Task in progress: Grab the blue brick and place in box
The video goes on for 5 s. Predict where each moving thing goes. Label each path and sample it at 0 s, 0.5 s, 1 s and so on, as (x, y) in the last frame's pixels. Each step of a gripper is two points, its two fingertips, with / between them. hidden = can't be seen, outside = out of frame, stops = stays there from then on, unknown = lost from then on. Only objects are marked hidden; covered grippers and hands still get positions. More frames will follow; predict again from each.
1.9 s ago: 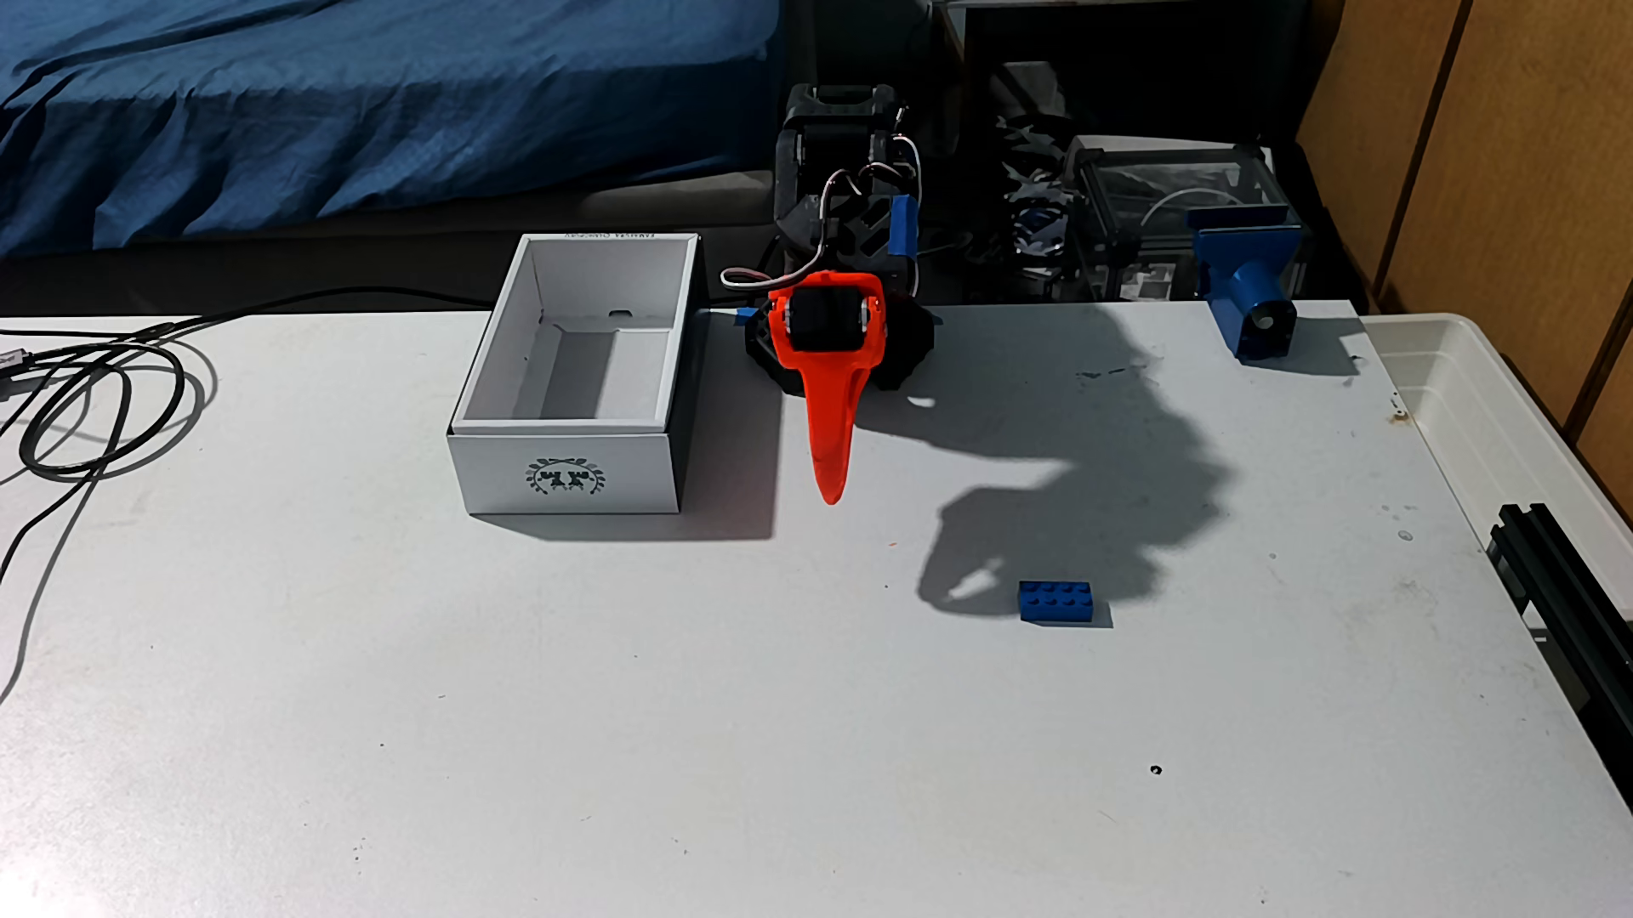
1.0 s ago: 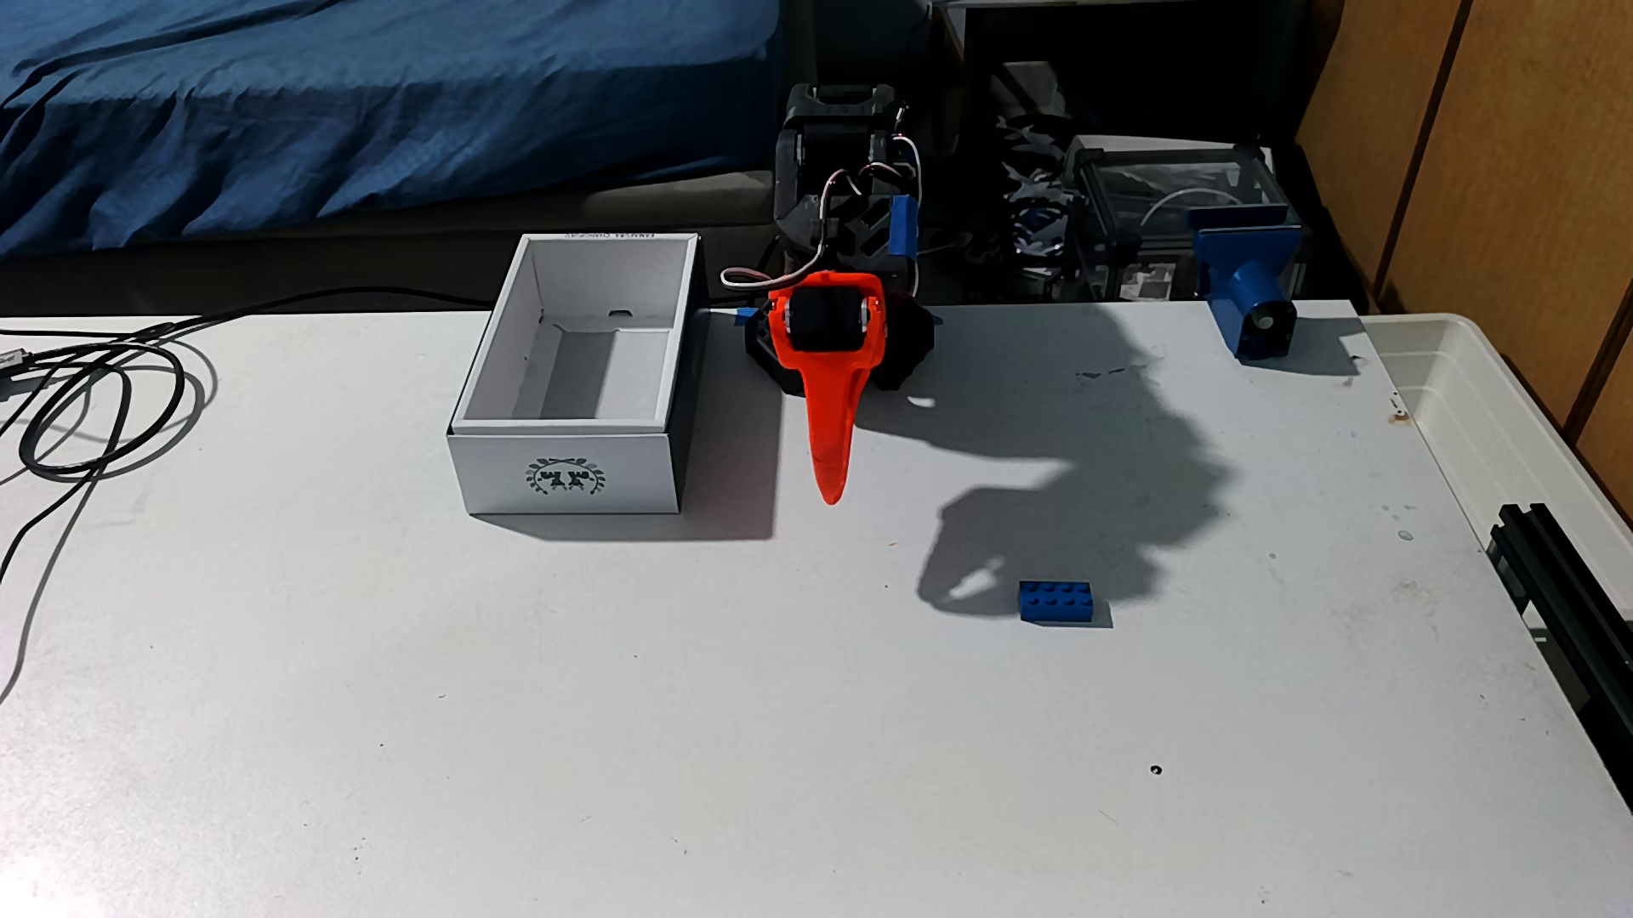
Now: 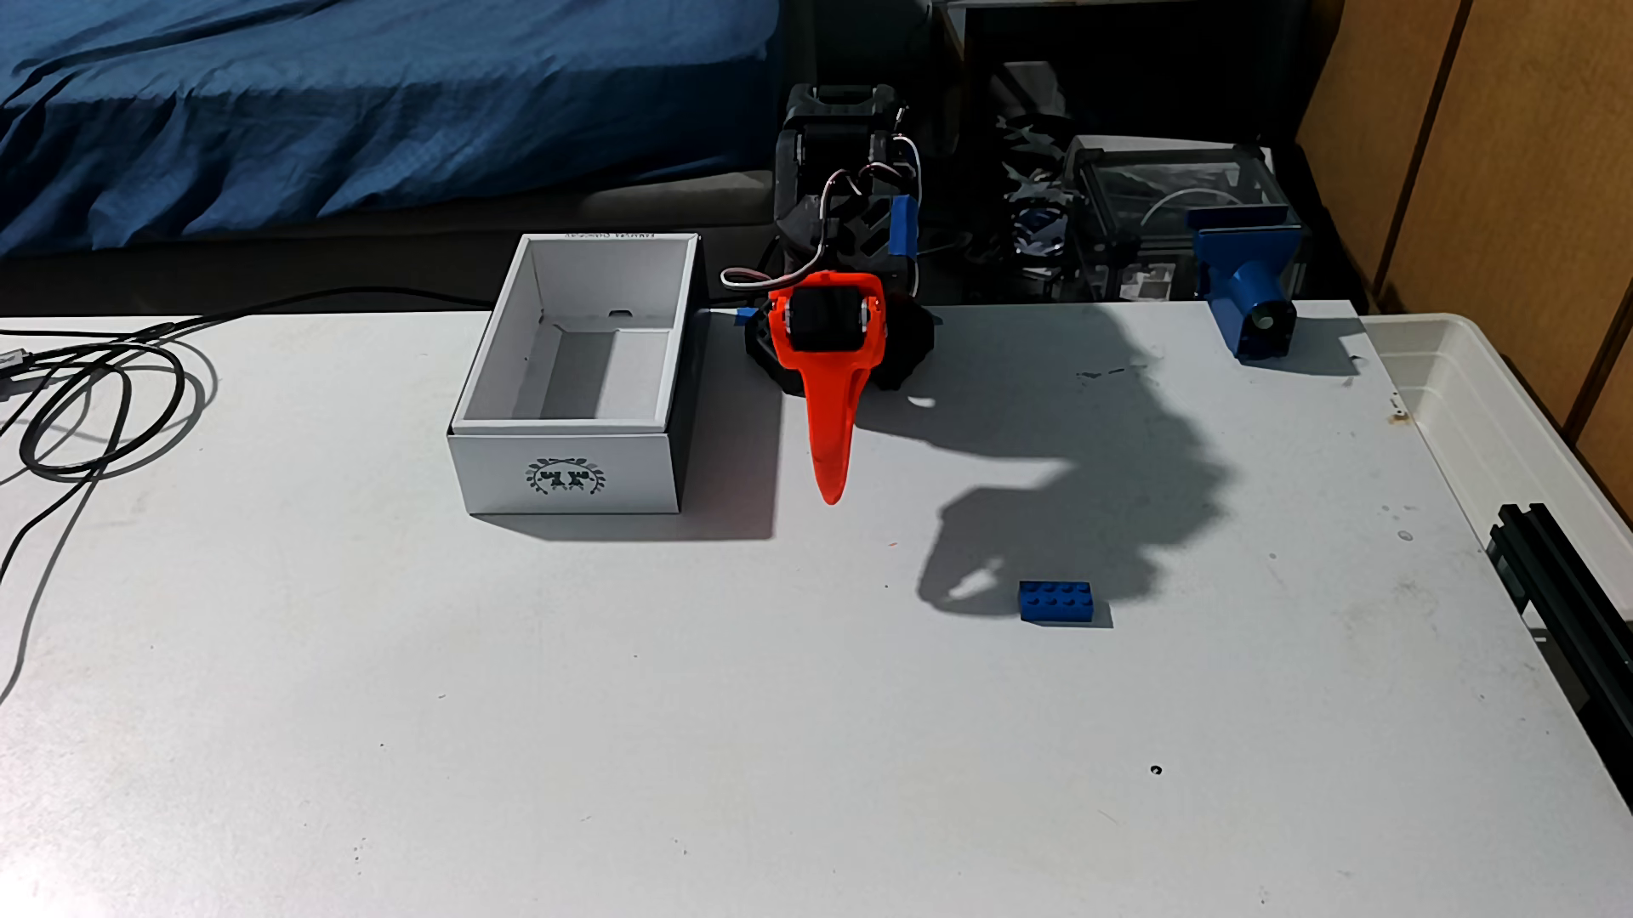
gripper: (830, 505)/(830, 505) (813, 484)/(813, 484) (740, 332)/(740, 332) (734, 235)/(734, 235) (810, 367)/(810, 367) (840, 472)/(840, 472) (845, 486)/(845, 486) (879, 484)/(879, 484) (875, 474)/(875, 474) (992, 450)/(992, 450) (1036, 545)/(1036, 545)

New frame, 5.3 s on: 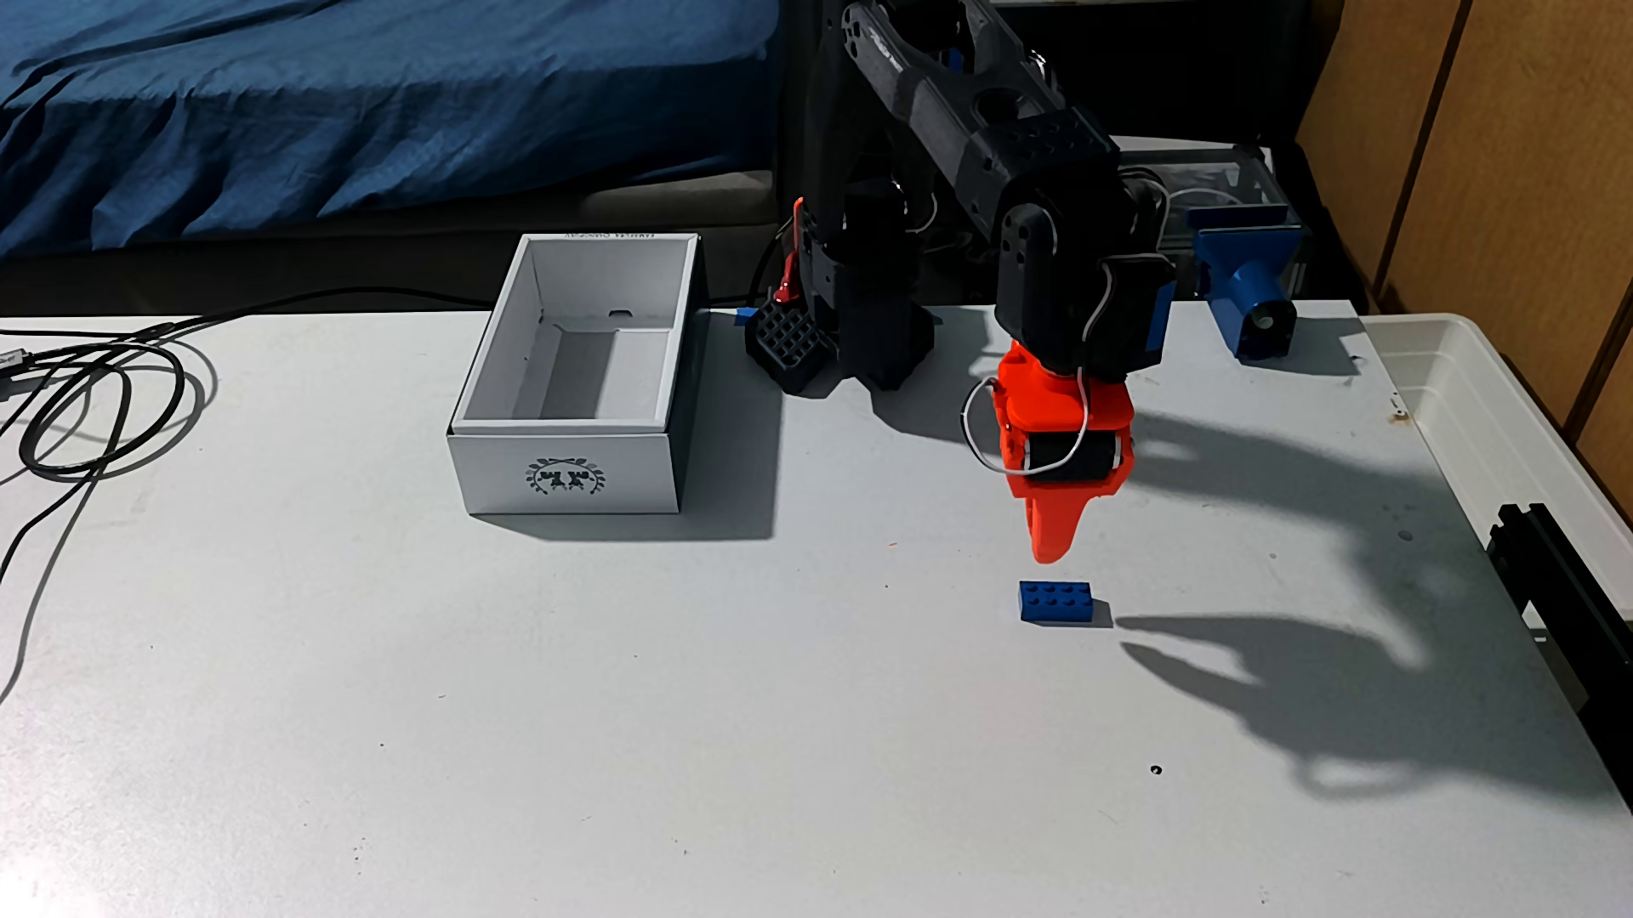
blue brick: (1054, 602) (1054, 602) (1054, 602) (1054, 602) (1054, 602) (1054, 602) (1054, 602) (1055, 594) (1049, 576) (928, 525) (727, 451)
gripper: (1040, 550)/(1042, 558) (1030, 553)/(1033, 564) (1032, 580)/(1042, 613) (1033, 586)/(1041, 620) (1034, 579)/(1042, 612) (1037, 576)/(1043, 610) (1036, 585)/(1040, 620) (1041, 585)/(1043, 599) (1041, 582)/(1042, 594) (986, 536)/(985, 549) (701, 450)/(688, 458)

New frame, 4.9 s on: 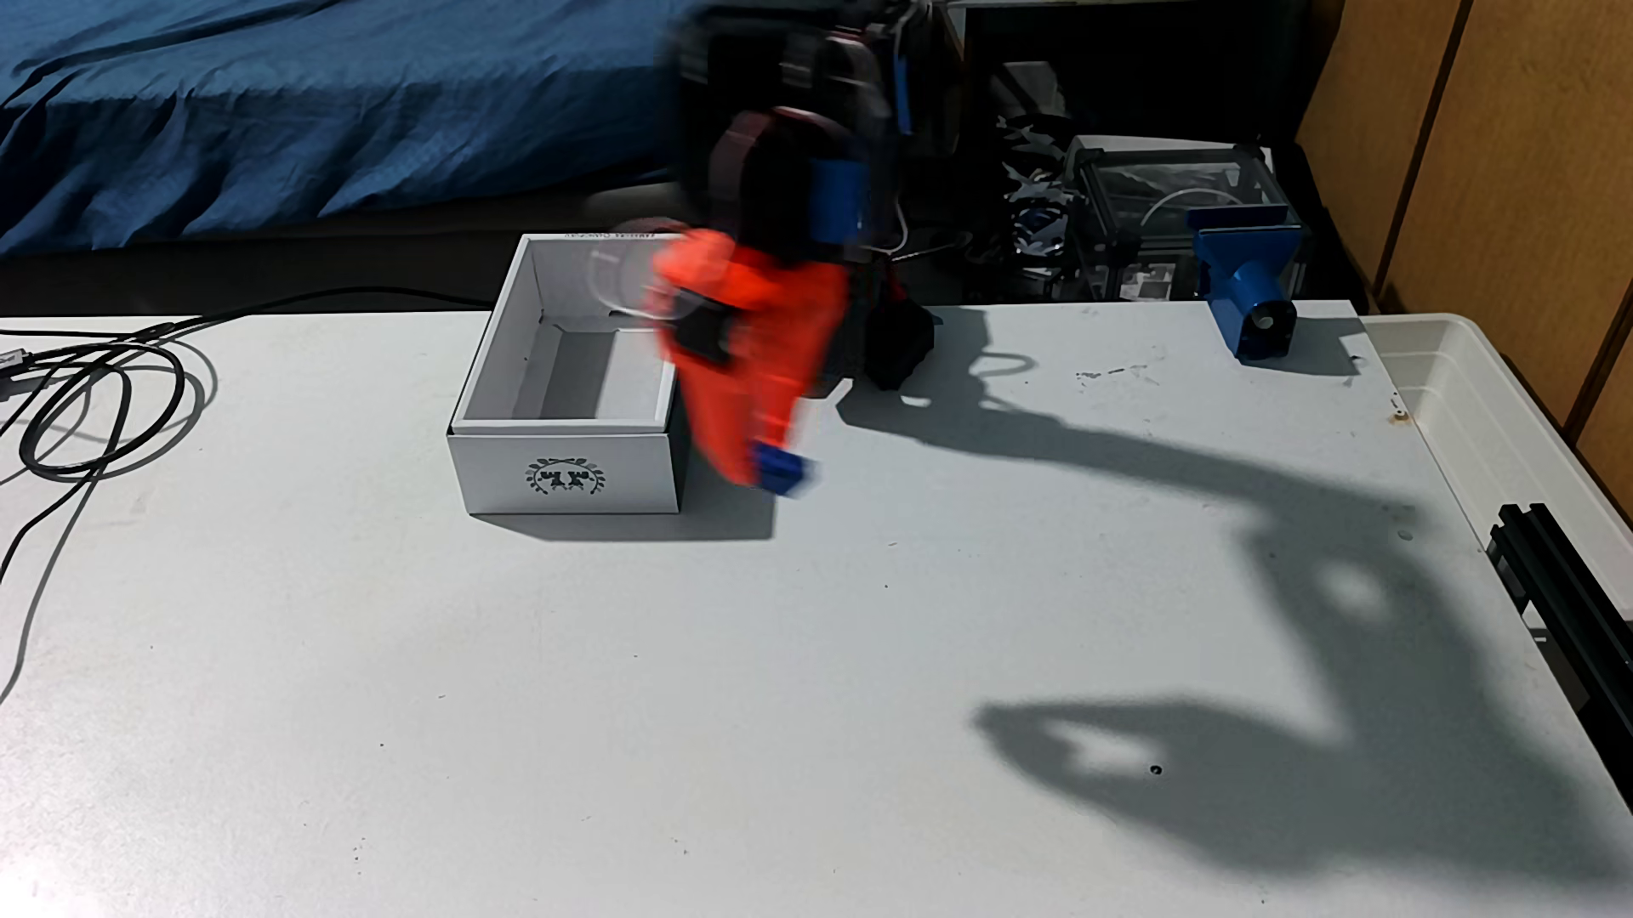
blue brick: (773, 467) (543, 390) (520, 334) (617, 296) (578, 290) (563, 339) (566, 403) stops
gripper: (774, 467)/(763, 475) (547, 385)/(535, 393) (520, 331)/(510, 340) (614, 294)/(607, 303) (536, 280)/(528, 286) (556, 295)/(545, 304) (554, 291)/(537, 305) (518, 332)/(518, 332) (546, 396)/(546, 396) (700, 348)/(700, 348) (813, 327)/(813, 327)

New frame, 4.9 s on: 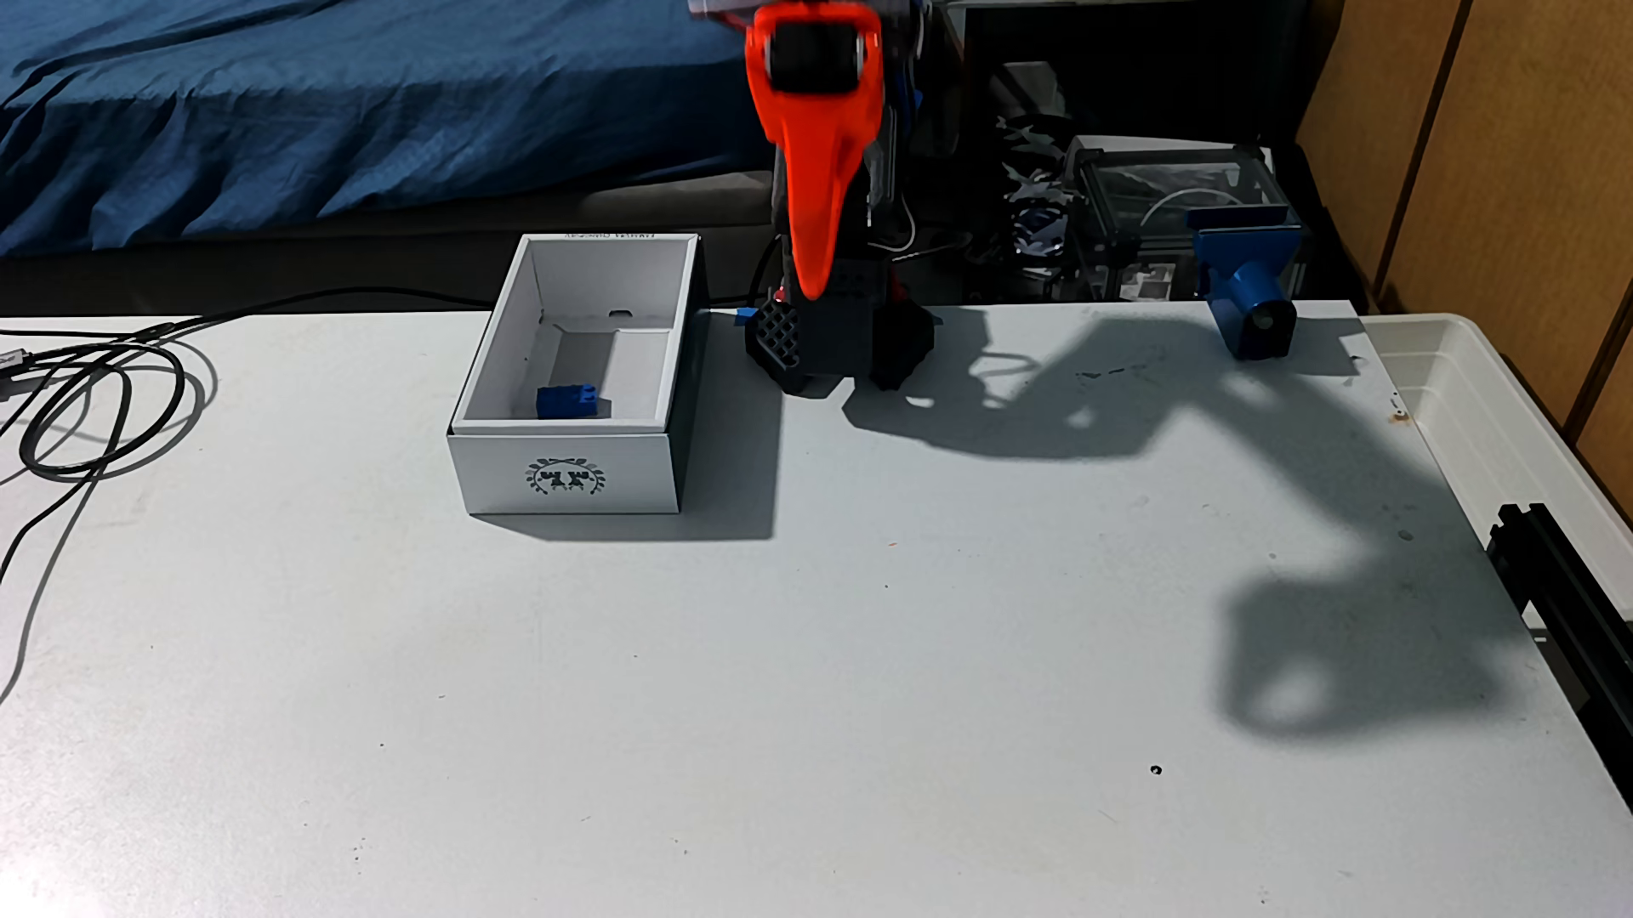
gripper: (811, 300)/(811, 300) (858, 430)/(858, 430) (895, 418)/(895, 418) (880, 468)/(880, 468) (873, 476)/(873, 476) (854, 497)/(854, 497) stops

